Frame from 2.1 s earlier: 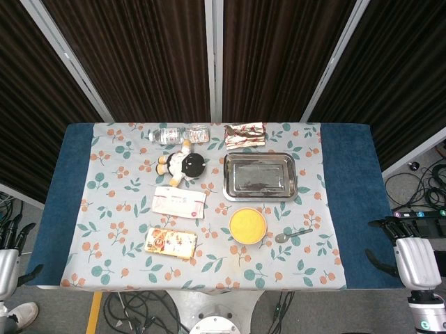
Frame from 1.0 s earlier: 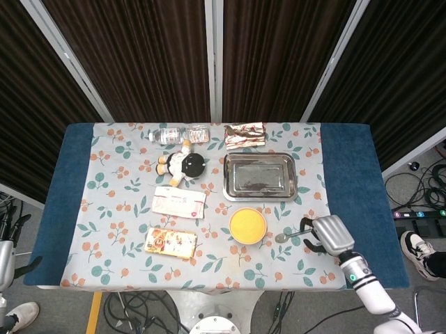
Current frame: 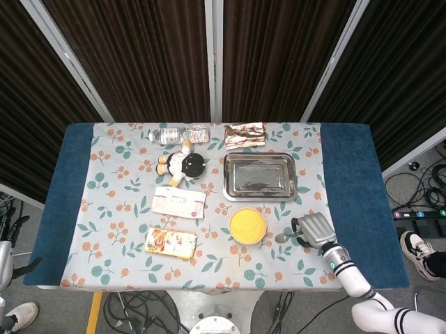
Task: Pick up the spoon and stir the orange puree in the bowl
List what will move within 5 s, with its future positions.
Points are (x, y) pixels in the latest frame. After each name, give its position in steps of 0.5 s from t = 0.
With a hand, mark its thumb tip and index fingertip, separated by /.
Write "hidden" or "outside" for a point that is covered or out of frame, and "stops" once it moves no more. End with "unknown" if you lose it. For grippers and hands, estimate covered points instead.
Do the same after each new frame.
metal spoon: (293, 235) (291, 234) (271, 219) (253, 218) (249, 220) (249, 220) (249, 220) (252, 217) (257, 211) (255, 214) (249, 219)
left robot hand: (40, 258)/(29, 216) (37, 259)/(25, 217) (35, 260)/(22, 218) (32, 263)/(18, 221) (31, 265)/(17, 223) (32, 265)/(17, 224) (31, 265)/(16, 224) stops
right robot hand: (298, 237)/(295, 231) (294, 234)/(292, 229) (276, 219)/(273, 213) (259, 216)/(255, 211) (256, 219)/(252, 212) (256, 219)/(252, 213) (256, 219)/(252, 213) (258, 215)/(254, 210) (261, 209)/(255, 204) (257, 211)/(248, 204) (253, 216)/(243, 209)

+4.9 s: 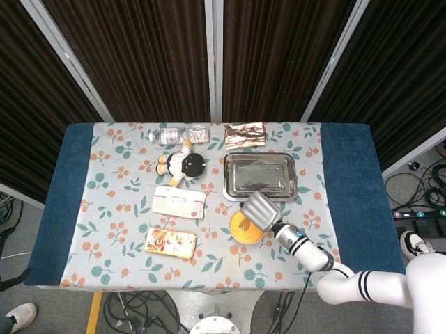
metal spoon: (249, 218) (249, 223) (254, 210) (247, 216) (246, 226) (250, 221) (251, 214) (247, 216) (245, 224) (249, 221) (257, 195)
right robot hand: (253, 215)/(244, 209) (252, 219)/(242, 212) (256, 207)/(247, 200) (247, 213)/(238, 208) (245, 223)/(235, 219) (250, 218)/(240, 213) (254, 210)/(245, 204) (247, 213)/(237, 209) (243, 220)/(233, 215) (247, 216)/(237, 210) (262, 192)/(254, 182)

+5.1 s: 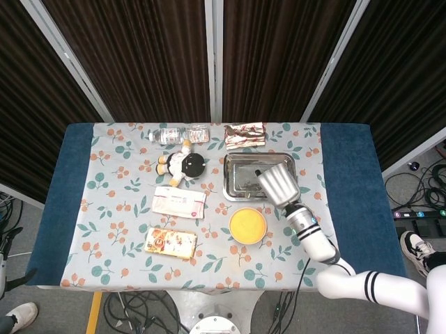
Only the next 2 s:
left robot hand: (36, 269)/(22, 228) (37, 268)/(25, 227) (38, 267)/(26, 225) (43, 264)/(32, 222) (47, 262)/(38, 220)
right robot hand: (266, 186)/(259, 175) (272, 181)/(267, 171) (279, 187)/(275, 172) (314, 209)/(312, 180) (349, 231)/(350, 188)

